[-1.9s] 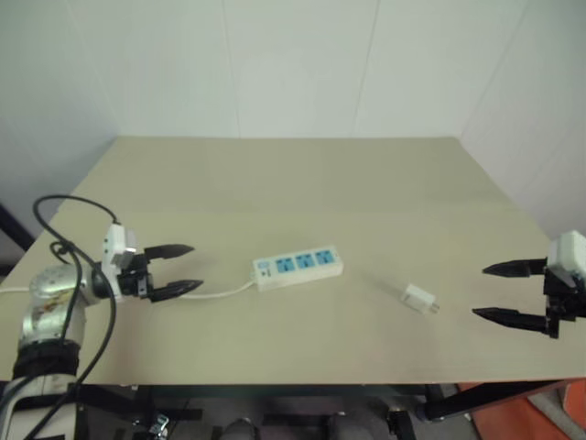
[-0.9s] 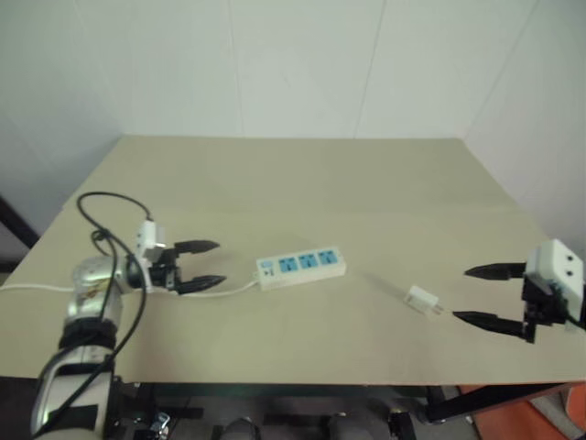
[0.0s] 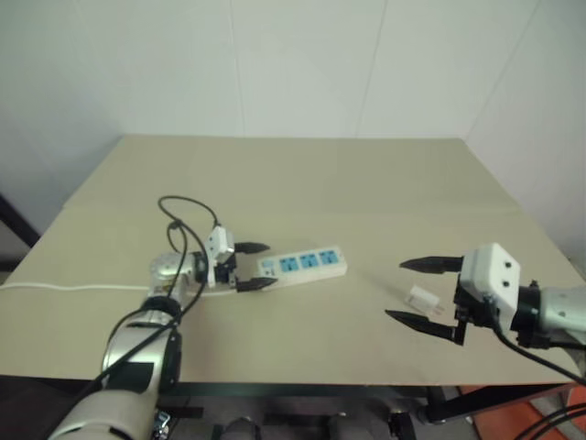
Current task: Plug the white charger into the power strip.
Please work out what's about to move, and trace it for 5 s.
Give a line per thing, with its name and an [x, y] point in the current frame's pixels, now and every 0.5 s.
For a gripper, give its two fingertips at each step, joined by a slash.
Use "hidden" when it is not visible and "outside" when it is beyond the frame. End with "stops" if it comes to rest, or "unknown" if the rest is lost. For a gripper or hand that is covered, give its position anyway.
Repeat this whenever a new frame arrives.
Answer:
white power strip: [301, 268] [305, 268] [304, 270] [307, 279] [318, 294] [319, 296] [318, 296] [318, 296] [317, 298] [313, 305] [311, 307]
white charger: [423, 300] [427, 302] [427, 302] [427, 302] [430, 304] [431, 304] [429, 302] [430, 301] [372, 255] [325, 251] [306, 271]
left gripper: [270, 247]/[278, 280] [277, 255]/[286, 288] [278, 258]/[287, 287] [282, 265]/[289, 293] [293, 275]/[294, 306] [294, 276]/[295, 308] [292, 276]/[294, 309] [292, 276]/[294, 309] [292, 277]/[293, 310] [288, 284]/[289, 317] [285, 287]/[287, 320]
right gripper: [399, 265]/[385, 311] [396, 269]/[382, 316] [399, 270]/[382, 315] [407, 268]/[391, 311] [416, 259]/[406, 299] [422, 267]/[413, 304] [421, 274]/[410, 306] [420, 283]/[411, 301] [366, 240]/[359, 254] [325, 234]/[318, 248] [305, 255]/[300, 269]

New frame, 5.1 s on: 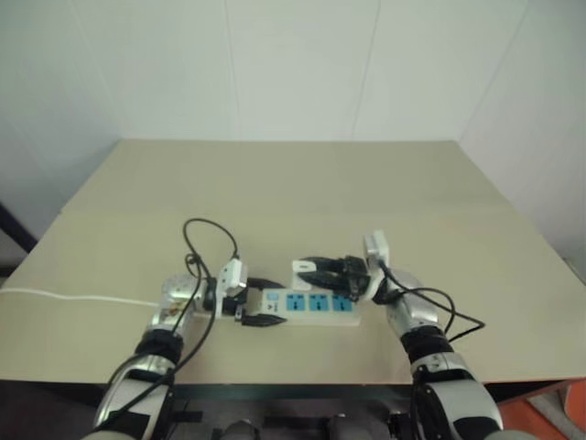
white power strip: [310, 307] [309, 307] [309, 307] [308, 307] [306, 307] [304, 308] [301, 308] [299, 308] stops
white charger: [303, 275] [296, 282] [296, 281] [295, 282] [291, 283] [288, 285] [285, 286] [282, 287] [279, 286] [277, 286] [282, 287]
left gripper: [285, 287]/[287, 320] [283, 287]/[286, 320] [283, 287]/[285, 320] [282, 288]/[285, 321] [280, 288]/[283, 321] [277, 289]/[281, 322] [274, 290]/[278, 322] [272, 290]/[276, 323] stops
right gripper: [301, 259]/[297, 274] [294, 268]/[289, 282] [294, 267]/[289, 281] [293, 268]/[289, 283] [289, 269]/[286, 285] [285, 271]/[282, 286] [281, 272]/[278, 287] [279, 273]/[276, 289] [275, 272]/[272, 288] [273, 271]/[270, 287] [278, 273]/[276, 289]

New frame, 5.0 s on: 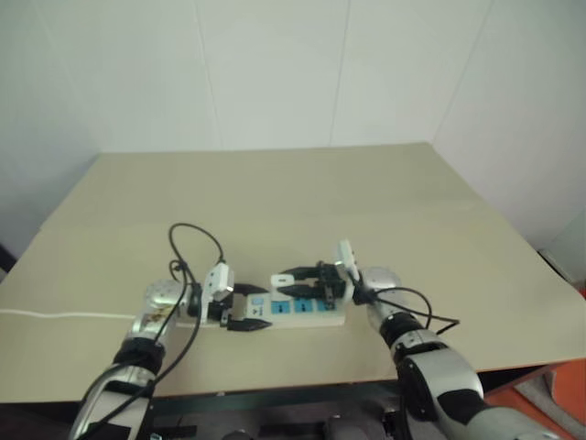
white charger: [282, 287] [280, 289] [272, 290] [271, 287] [269, 289] [268, 288] [273, 283] [278, 278] [284, 272] [281, 278] [282, 281]
right gripper: [278, 273]/[276, 289] [278, 276]/[275, 292] [268, 276]/[266, 292] [266, 275]/[264, 290] [265, 276]/[263, 293] [263, 274]/[261, 290] [269, 269]/[266, 284] [276, 263]/[272, 278] [283, 257]/[278, 273] [279, 263]/[275, 279] [280, 268]/[276, 284]

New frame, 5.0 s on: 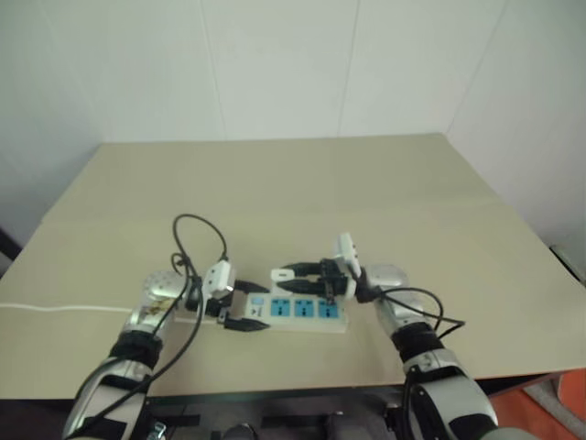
white charger: [282, 281] [284, 283] [284, 285] [280, 287] [280, 289] [281, 294] [280, 294] [279, 295] [283, 294] [286, 289] [286, 289]
left gripper: [270, 291]/[270, 325] [271, 291]/[271, 325] [271, 291]/[271, 325] [271, 291]/[271, 325] [272, 291]/[272, 325] [272, 293]/[272, 327] [271, 294]/[271, 327] [270, 295]/[271, 328] [273, 293]/[274, 327] [230, 273]/[224, 313] [172, 276]/[168, 317]
right gripper: [280, 268]/[276, 284] [283, 269]/[278, 286] [283, 271]/[278, 288] [278, 274]/[273, 290] [278, 276]/[273, 293] [279, 282]/[275, 299] [278, 282]/[274, 300] [278, 283]/[273, 301] [298, 281]/[298, 318] [335, 258]/[336, 299] [407, 249]/[408, 292]

